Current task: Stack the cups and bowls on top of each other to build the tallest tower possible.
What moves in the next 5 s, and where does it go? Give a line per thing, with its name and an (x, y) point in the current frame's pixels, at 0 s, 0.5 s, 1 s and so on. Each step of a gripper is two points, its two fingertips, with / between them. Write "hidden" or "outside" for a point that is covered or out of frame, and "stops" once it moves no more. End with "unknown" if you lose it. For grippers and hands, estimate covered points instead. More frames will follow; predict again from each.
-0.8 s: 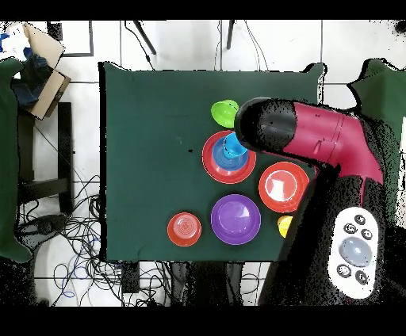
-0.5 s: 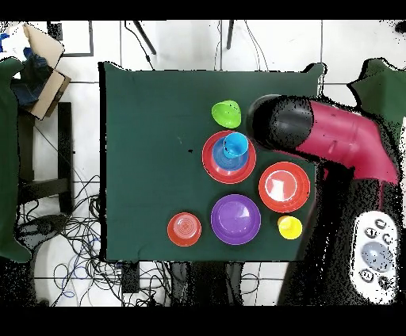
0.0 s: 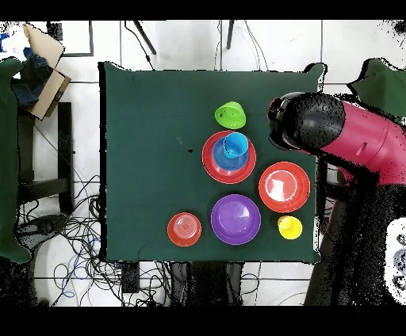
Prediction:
gripper: (296, 112)/(296, 112) (281, 107)/(281, 107) (269, 104)/(284, 109) (267, 105)/(282, 109) (256, 110)/(271, 114) (265, 129)/(280, 134) (269, 138)/(283, 142) (259, 148)/(273, 150) (254, 158)/(266, 159) (255, 162)/(268, 165) (257, 160)/(270, 163)

